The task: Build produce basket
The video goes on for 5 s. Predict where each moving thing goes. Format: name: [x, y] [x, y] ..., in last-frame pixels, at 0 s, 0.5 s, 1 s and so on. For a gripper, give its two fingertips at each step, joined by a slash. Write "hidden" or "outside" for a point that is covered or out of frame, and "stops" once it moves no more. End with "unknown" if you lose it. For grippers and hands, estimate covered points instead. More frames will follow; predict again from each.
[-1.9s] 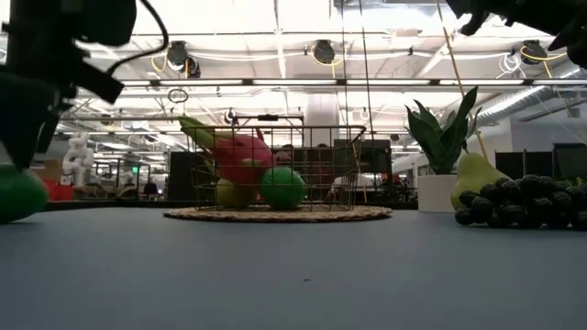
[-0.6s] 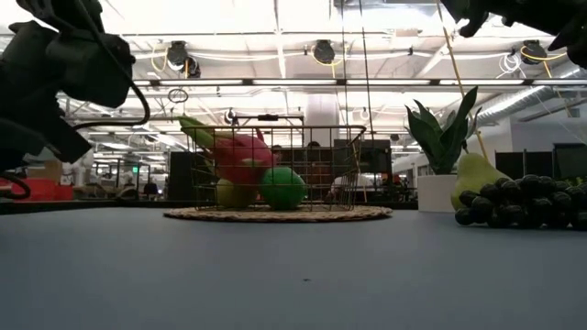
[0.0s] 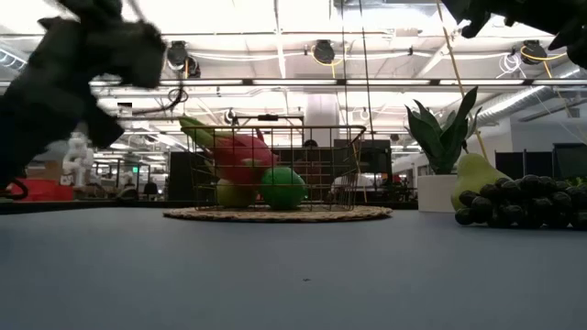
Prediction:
green lime: hidden hidden [4, 192] [7, 192] [8, 192] [69, 134] [166, 102] [259, 112] [307, 142] [325, 186] [327, 188]
robot's left gripper: outside [95, 158]/[28, 141] [36, 179]/outside [6, 197]/outside outside [78, 175]/[86, 174] [200, 64]/[214, 55] [282, 100]/[301, 96] [304, 148]/[323, 147] [304, 163]/[325, 167] [321, 151]/[338, 155]

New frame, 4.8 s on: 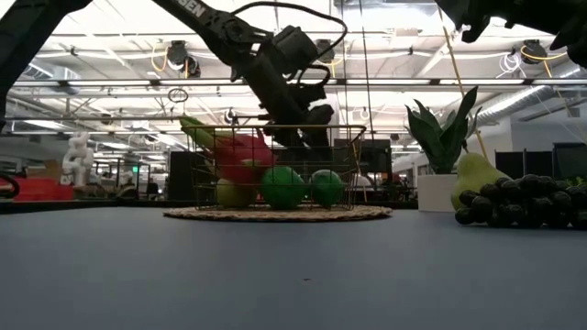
bunch of dark grapes: [526, 202] [526, 202] [526, 202] [526, 202] [526, 202] [526, 202] [526, 202] [526, 202] [523, 155] [473, 89] [384, 48]
robot's left gripper: [311, 156]/[332, 158] [321, 97]/[334, 102] [387, 69]/[393, 55] [440, 136]/[438, 144] [468, 81]/[478, 81] [539, 103]/[565, 98] [505, 157]/[541, 169] [517, 187]/[529, 193] [527, 136]/[530, 136] [472, 20]/[473, 19] [377, 15]/[377, 15]
robot's right gripper: outside outside outside outside outside/[420, 0] outside/[412, 18] outside/[405, 28] outside/[407, 21] outside/[411, 16] outside/[417, 10] outside/[419, 12]

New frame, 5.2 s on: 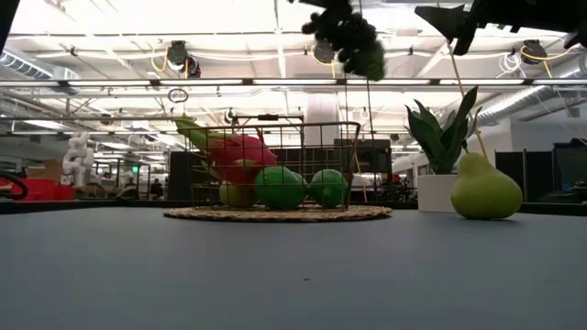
bunch of dark grapes: [346, 39] [302, 121] [289, 162] stops
yellow-green pear: [485, 189] [485, 189] [485, 189] [485, 189] [485, 189] [485, 189] [485, 189] [486, 189] [486, 188] [487, 188] [432, 128]
robot's left gripper: [350, 15]/[350, 15] [303, 114]/[304, 114] [291, 145]/[296, 146] [329, 97]/[341, 97] [396, 104]/[412, 99] [443, 110]/[464, 104] [460, 136]/[472, 135] [466, 135]/[474, 135] [468, 146]/[476, 146] [473, 143]/[475, 143] [427, 84]/[428, 84]
robot's right gripper: outside/[419, 12] outside/[419, 13] outside/[419, 13] outside/[419, 13] outside/[418, 9] outside/[417, 8] outside/[417, 9] outside/[417, 9] outside/[417, 10] outside/[417, 10] outside

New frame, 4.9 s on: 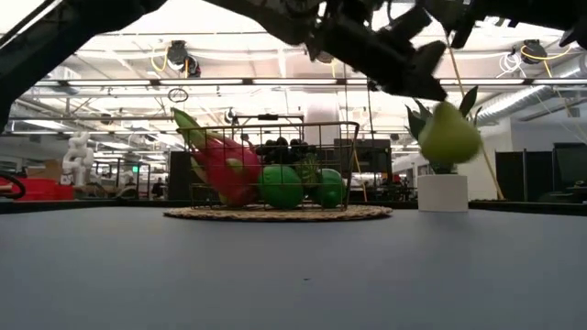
yellow-green pear: [449, 136] [364, 96] [337, 118] [329, 157] [331, 162] stops
robot's left gripper: [444, 92]/[445, 92] [364, 63]/[364, 63] [338, 105]/[339, 105] [316, 138]/[321, 139] [315, 115]/[324, 116] [413, 46]/[426, 33] [564, 97]/outside outside outside outside outside
robot's right gripper: outside outside outside outside outside outside outside outside/[420, 6] outside/[416, 15] outside outside

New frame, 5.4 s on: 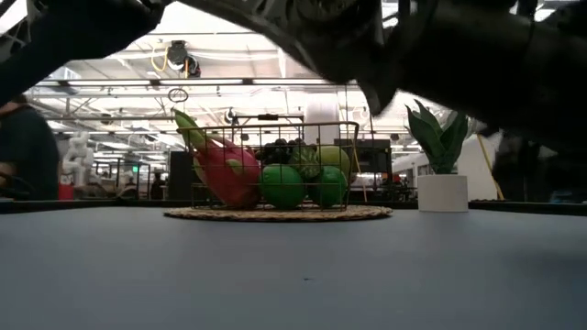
green lime: hidden hidden hidden [314, 102] [316, 140] [319, 156] stops
robot's left gripper: outside [453, 77]/[507, 87] [312, 56]/[337, 73] [305, 96]/[333, 106] [315, 151]/[343, 162] [331, 139]/[357, 148] [362, 93]/[391, 95] [523, 14]/outside outside outside [520, 121]/outside

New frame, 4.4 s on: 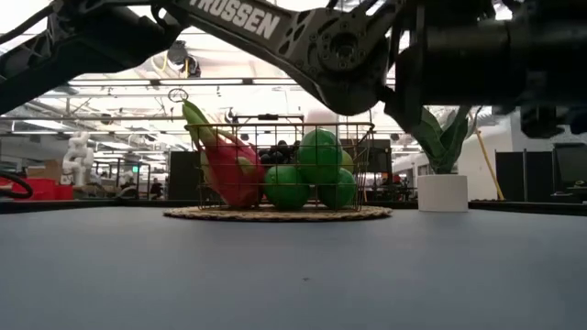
robot's left gripper: outside [575, 136]/outside [421, 65]/[454, 74] [340, 102]/[354, 105] [357, 101]/[376, 94] [336, 128]/[367, 119] [334, 135]/[371, 125] [336, 134]/[376, 118] stops
robot's right gripper: outside outside outside outside/[579, 89] outside outside outside outside outside outside outside

